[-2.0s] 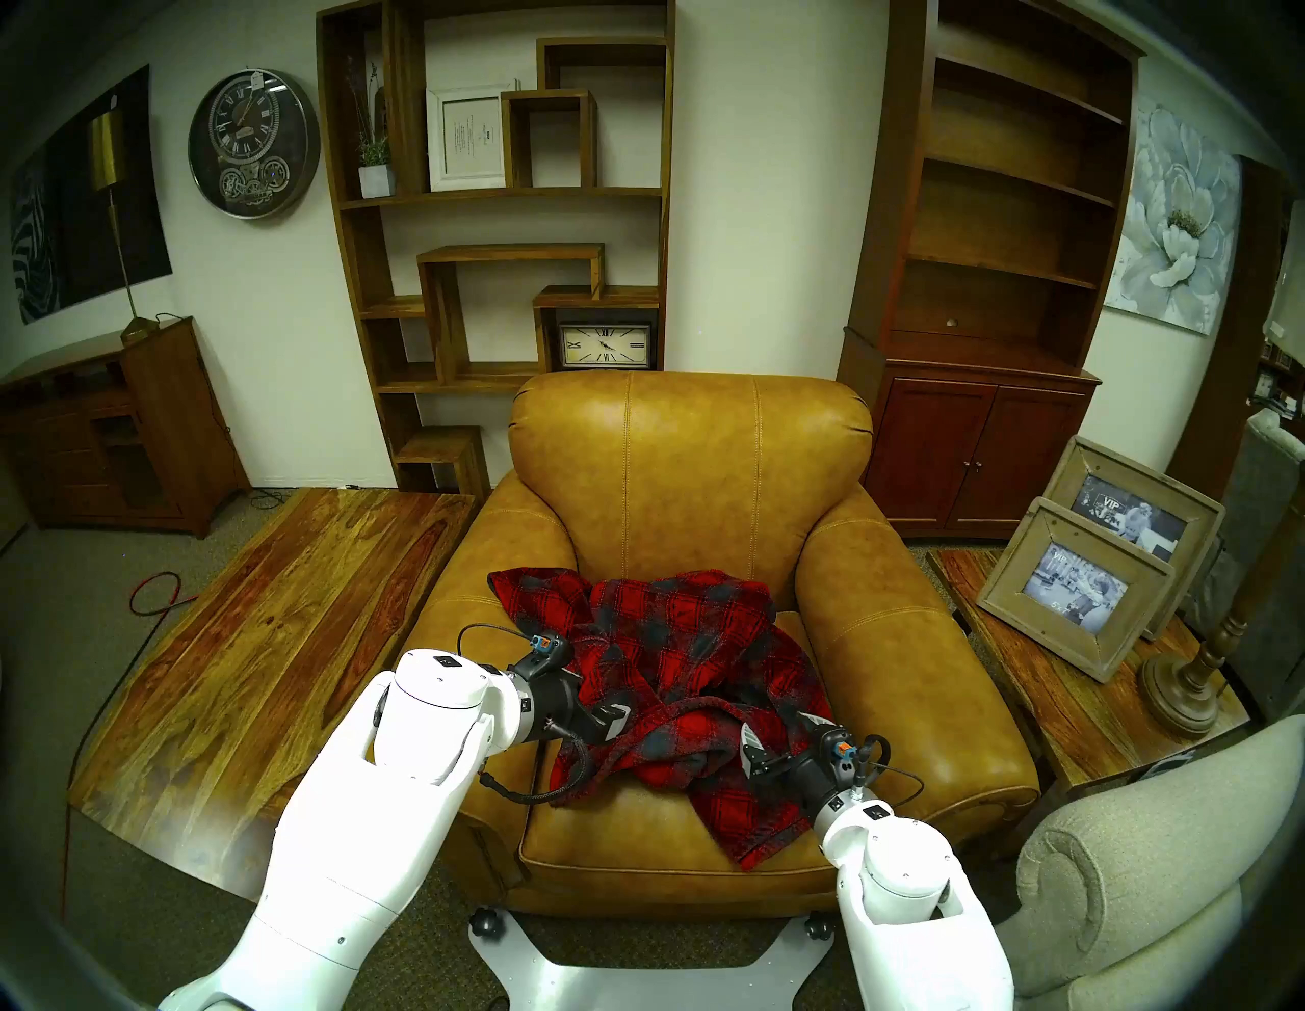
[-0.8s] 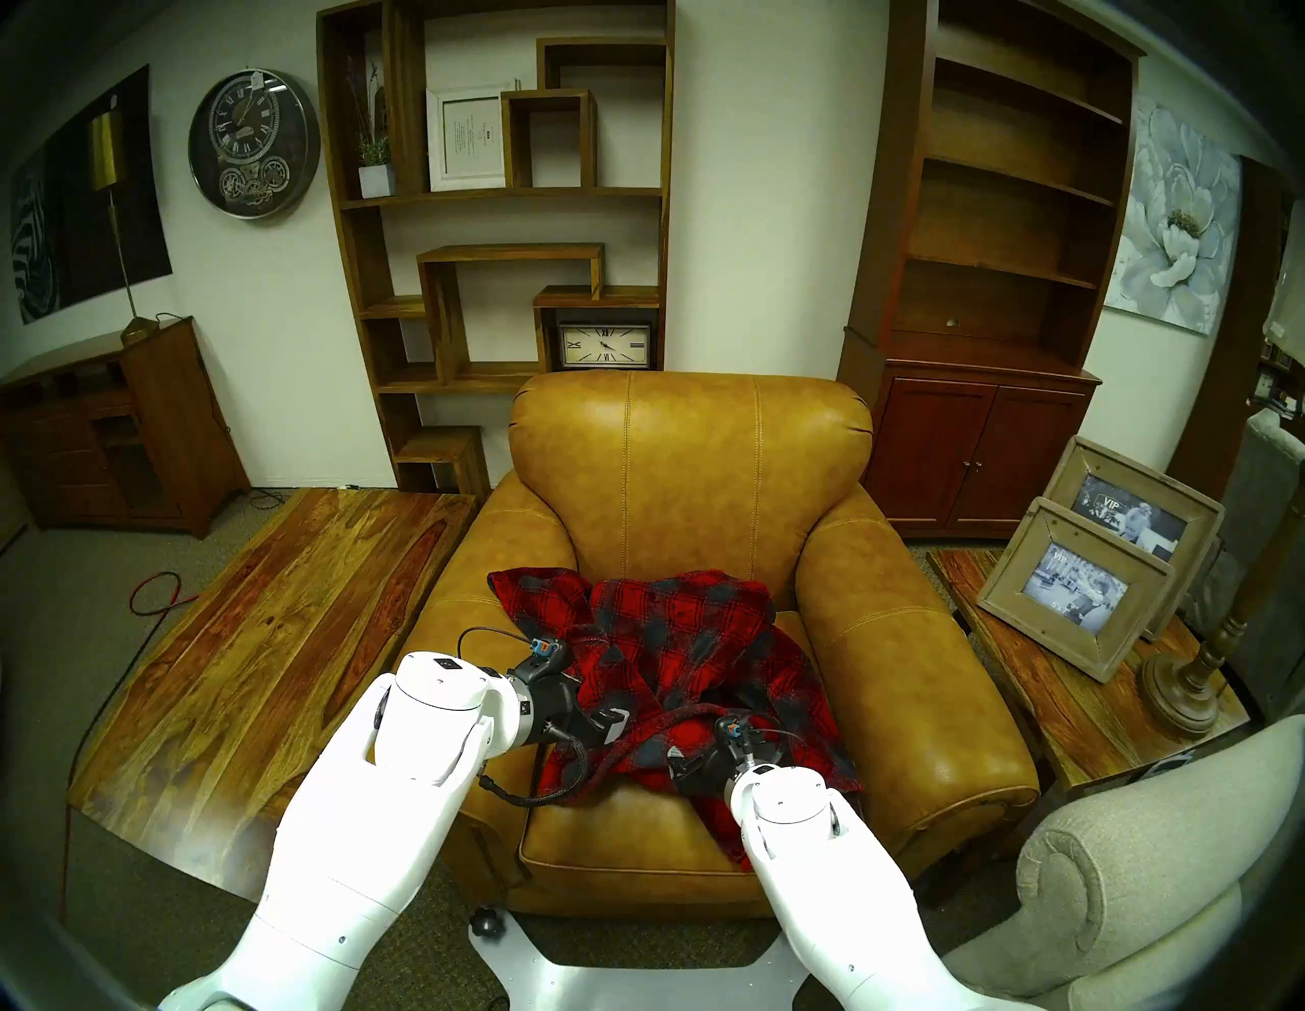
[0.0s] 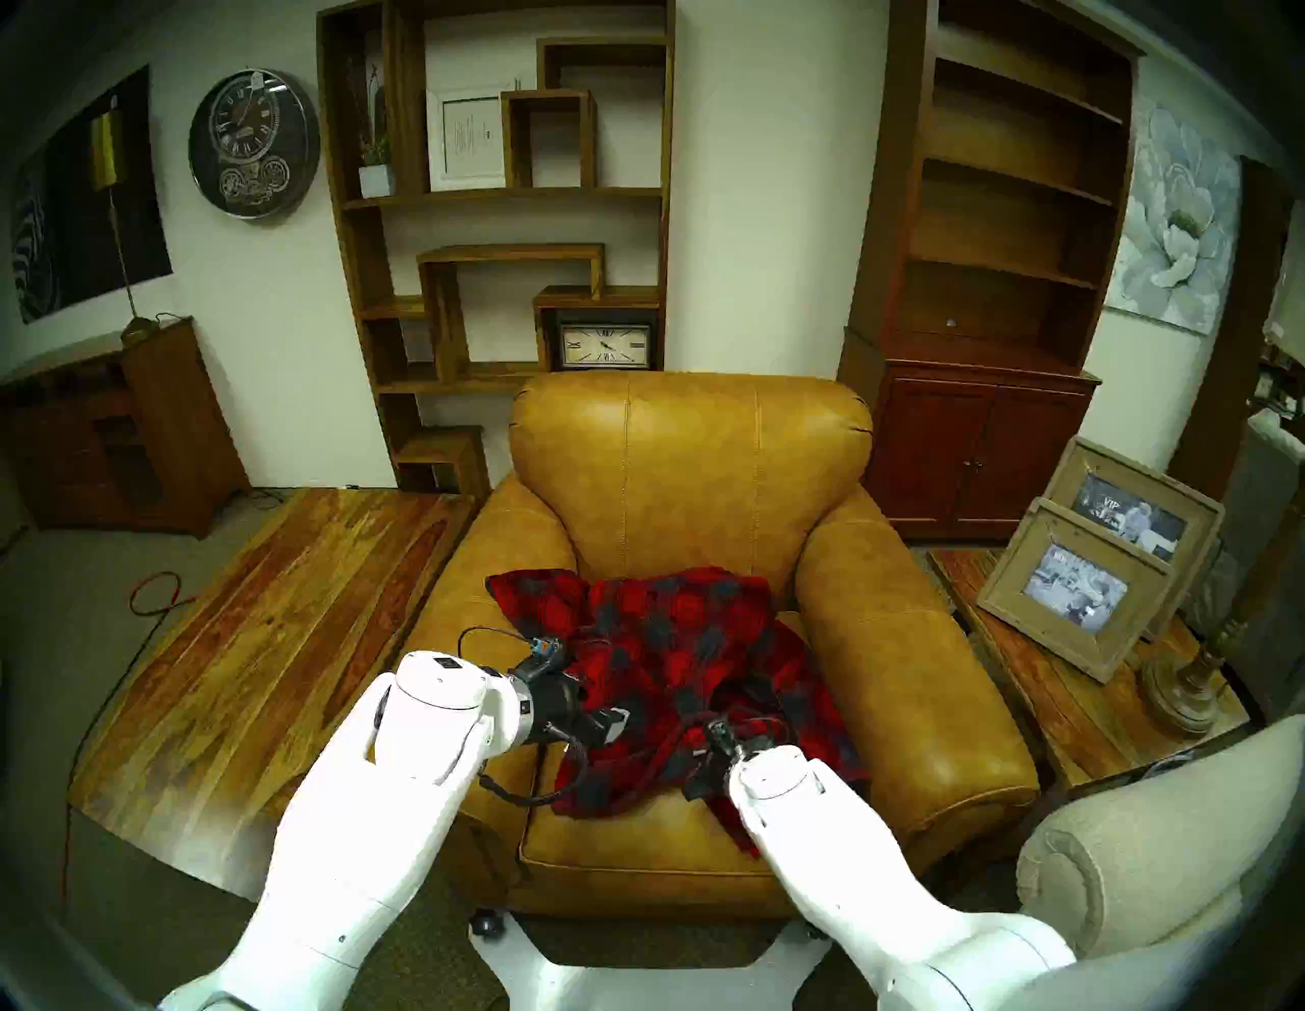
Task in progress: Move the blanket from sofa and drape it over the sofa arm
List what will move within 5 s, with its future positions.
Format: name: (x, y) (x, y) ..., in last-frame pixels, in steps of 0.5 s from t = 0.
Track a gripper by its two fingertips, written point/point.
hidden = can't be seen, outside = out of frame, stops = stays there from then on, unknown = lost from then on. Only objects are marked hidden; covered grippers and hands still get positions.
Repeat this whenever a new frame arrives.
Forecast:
red and black plaid blanket: (681, 689) (699, 669) (748, 672) (790, 672) (817, 678) (843, 684) (863, 690) (855, 697) (847, 703) stops
robot's right gripper: (709, 746)/(695, 755) (784, 633)/(780, 636) (880, 576)/(877, 578) (973, 583)/(970, 585) (1037, 608)/(1035, 611) (1086, 632)/(1084, 635) (1123, 632)/(1122, 634) (1144, 591)/(1112, 626) (1144, 577)/(1110, 608) (1034, 579)/(1010, 618) (1003, 631)/(990, 679)

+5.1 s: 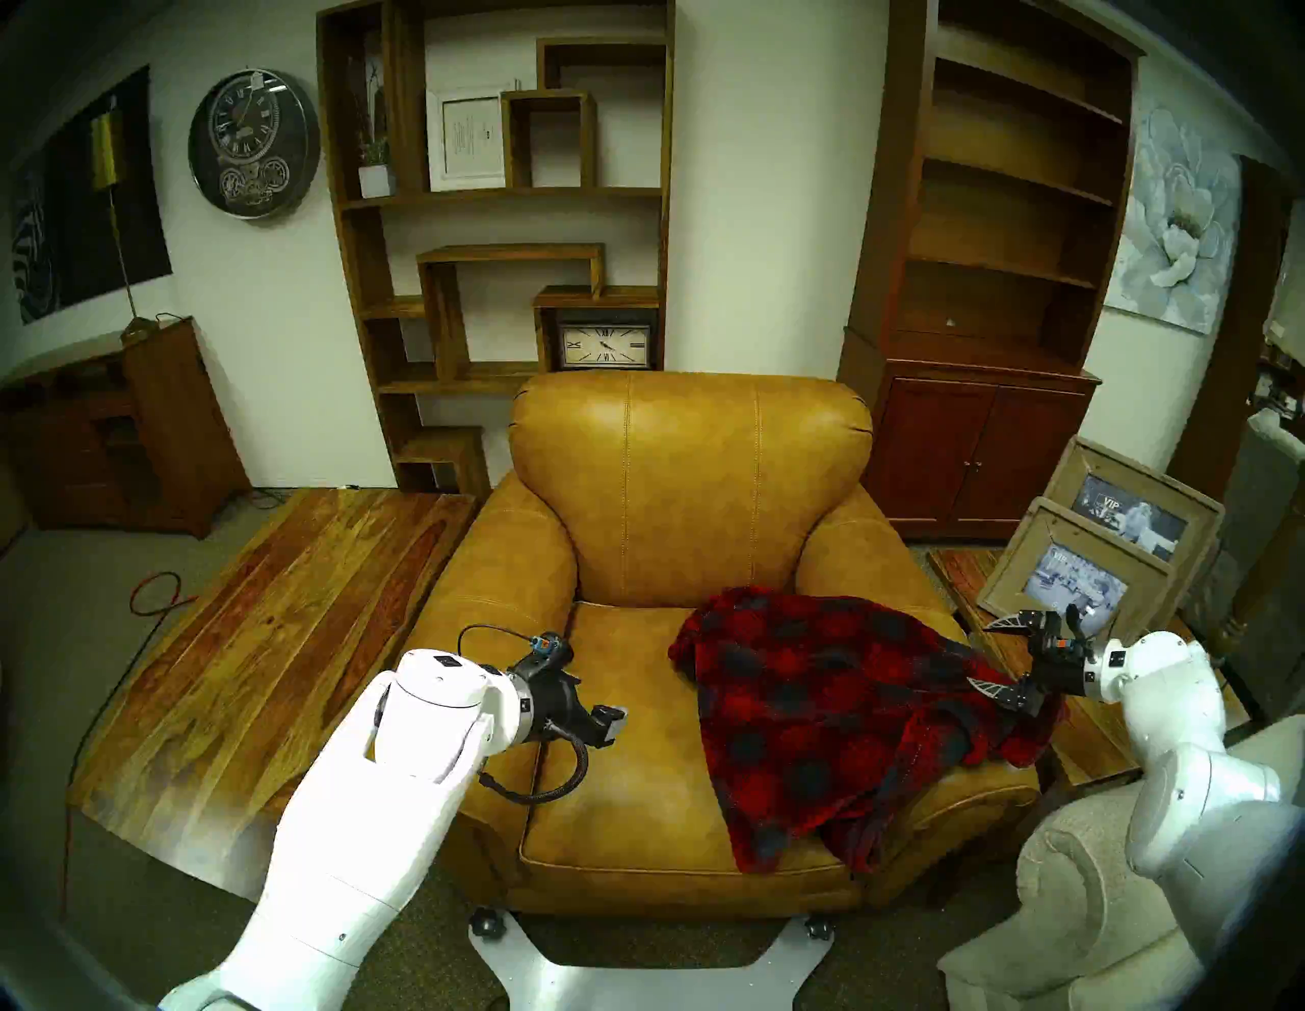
robot's right gripper: (992, 625)/(978, 673) (968, 562)/(949, 612) (977, 549)/(962, 602) (988, 562)/(978, 617) (962, 571)/(963, 627) (937, 610)/(948, 665) (926, 679)/(949, 733) (873, 742)/(904, 796) (878, 750)/(910, 809) (875, 750)/(903, 806) (857, 743)/(881, 796)

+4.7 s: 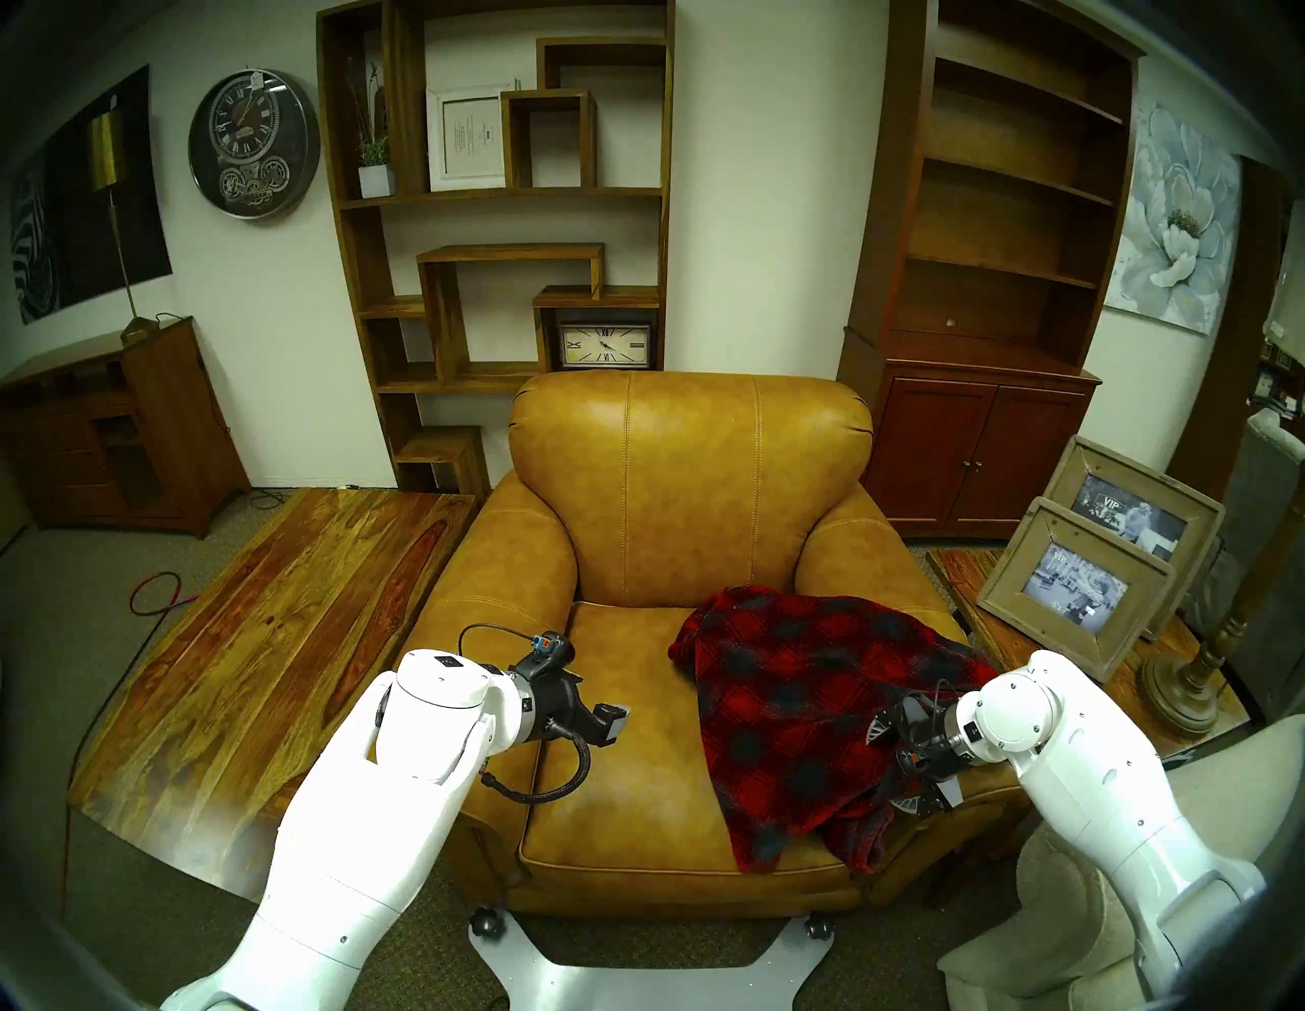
red and black plaid blanket: (842, 707) (850, 691) (858, 674) (872, 659) (902, 657) (914, 669) (924, 678) stops
robot's right gripper: (875, 739)/(901, 794) (846, 745)/(867, 797) (870, 719)/(872, 725) (966, 626)/(969, 633) (1020, 576)/(1023, 582) (1080, 582)/(1085, 587) (1057, 584)/(1093, 627) (1067, 545)/(1101, 592) (1064, 565)/(1102, 609) (1062, 595)/(1103, 638) (1082, 669)/(1123, 711)

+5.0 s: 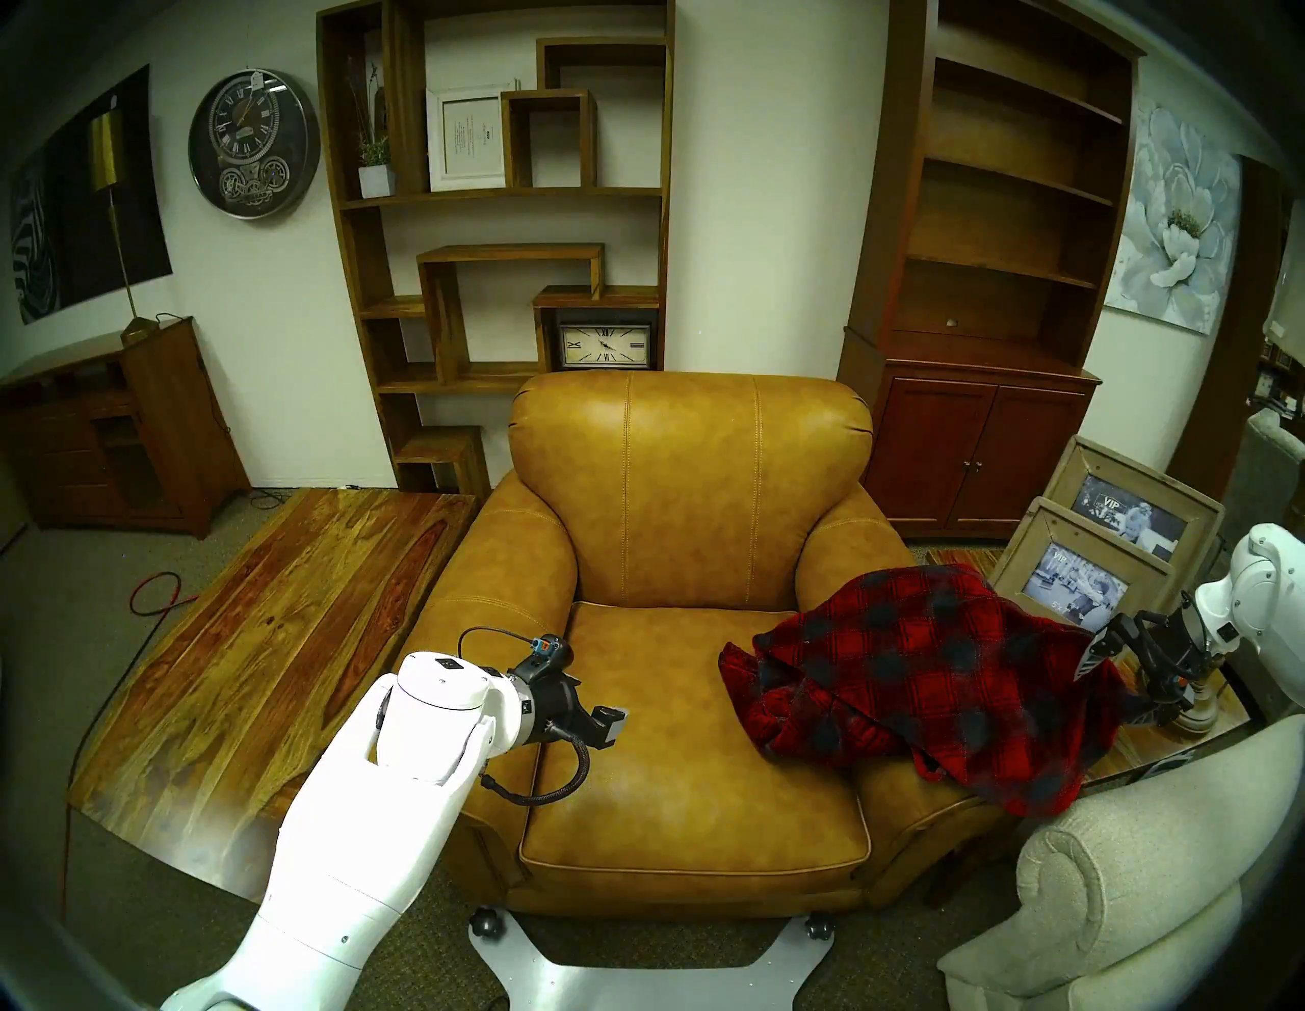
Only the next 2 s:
robot's right gripper: (1082, 669)/(1123, 711) (1087, 694)/(1127, 736) (1005, 683)/(1045, 734) (865, 639)/(876, 715) (850, 637)/(830, 699)

